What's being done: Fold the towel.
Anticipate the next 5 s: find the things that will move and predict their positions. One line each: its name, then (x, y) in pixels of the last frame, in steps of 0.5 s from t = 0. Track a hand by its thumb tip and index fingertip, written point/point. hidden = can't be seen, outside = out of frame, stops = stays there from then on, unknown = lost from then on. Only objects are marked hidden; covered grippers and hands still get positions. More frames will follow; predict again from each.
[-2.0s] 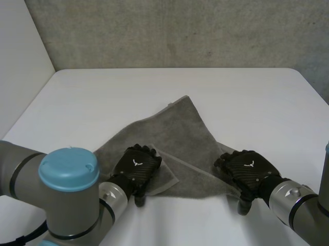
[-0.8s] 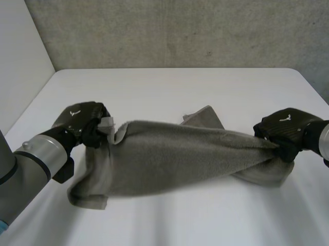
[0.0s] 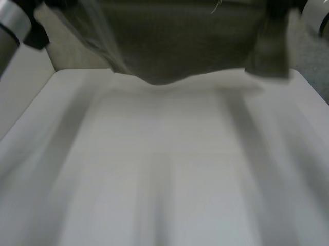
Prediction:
grey towel: (172, 36) (191, 134) (189, 143) (189, 143) (189, 143) (189, 143) (189, 142) (189, 142) (189, 105) (160, 135) (165, 106)
left hand: (67, 6)/(75, 1) (101, 159)/(108, 140) (102, 180)/(116, 142) (98, 179)/(120, 148) (101, 168)/(115, 148) (101, 162)/(111, 147) (100, 160)/(108, 146) (100, 160)/(108, 146) (63, 87)/(69, 75) (63, 93)/(71, 84) (62, 73)/(67, 63)
right hand: (278, 15)/(269, 6) (248, 170)/(224, 152) (250, 184)/(224, 152) (273, 190)/(248, 153) (285, 182)/(272, 154) (283, 177)/(276, 153) (271, 173)/(267, 152) (267, 166)/(263, 153) (324, 65)/(314, 55) (299, 82)/(285, 76) (268, 54)/(257, 40)

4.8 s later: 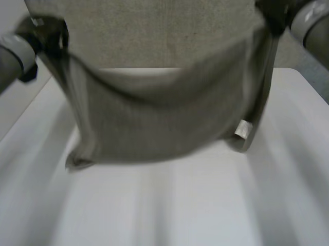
grey towel: (167, 103) (161, 111) (168, 102) (171, 83) (168, 86) (168, 112) (169, 133) (171, 146) stops
left hand: (60, 56)/(65, 46) (64, 98)/(69, 89) (46, 102)/(49, 92) (37, 58)/(40, 46) (39, 45)/(42, 31) (38, 74)/(43, 61) (58, 106)/(63, 88) (83, 136)/(88, 107) (79, 143)/(84, 111) (74, 158)/(82, 127) (70, 158)/(79, 126)
right hand: (273, 32)/(262, 16) (260, 88)/(250, 76) (299, 83)/(289, 72) (318, 40)/(309, 25) (313, 37)/(306, 22) (310, 74)/(301, 65) (292, 106)/(279, 88) (271, 133)/(250, 100) (278, 154)/(252, 116) (278, 171)/(257, 140) (276, 168)/(263, 151)

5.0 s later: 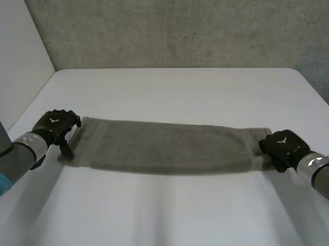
grey towel: (172, 147) (186, 146) (174, 148) (167, 150) (166, 150) (164, 151) (161, 153) (163, 153) (164, 154) (166, 154) (168, 154)
left hand: (70, 158)/(79, 126) (59, 131)/(64, 95) (89, 135)/(97, 102) (113, 148)/(125, 121) (121, 163)/(135, 145) (113, 170)/(128, 147) (104, 175)/(120, 142) (103, 162)/(118, 127) (102, 150)/(116, 112) (103, 149)/(116, 111) (104, 152)/(117, 114)
right hand: (276, 168)/(263, 151) (246, 89)/(234, 74) (225, 140)/(204, 112) (215, 178)/(189, 140) (220, 187)/(196, 146) (222, 184)/(200, 143) (221, 182)/(202, 144) (225, 180)/(208, 148) (229, 178)/(214, 152) (229, 177)/(216, 155) (228, 176)/(218, 157)

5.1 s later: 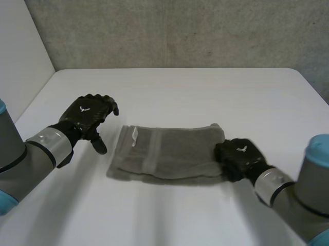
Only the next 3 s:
grey towel: (169, 154) (185, 165) (164, 170) (166, 171) (166, 172) (163, 172) (157, 171)
left hand: (104, 152)/(117, 114) (103, 125)/(113, 85) (104, 105)/(112, 63) (130, 118)/(140, 75) (162, 169)/(177, 129) (153, 191)/(166, 153) (138, 189)/(148, 153)
right hand: (228, 176)/(218, 158) (207, 153)/(191, 135) (135, 190)/(112, 164) (188, 190)/(163, 149) (220, 188)/(204, 140) (193, 185)/(186, 141) (176, 183)/(172, 141)

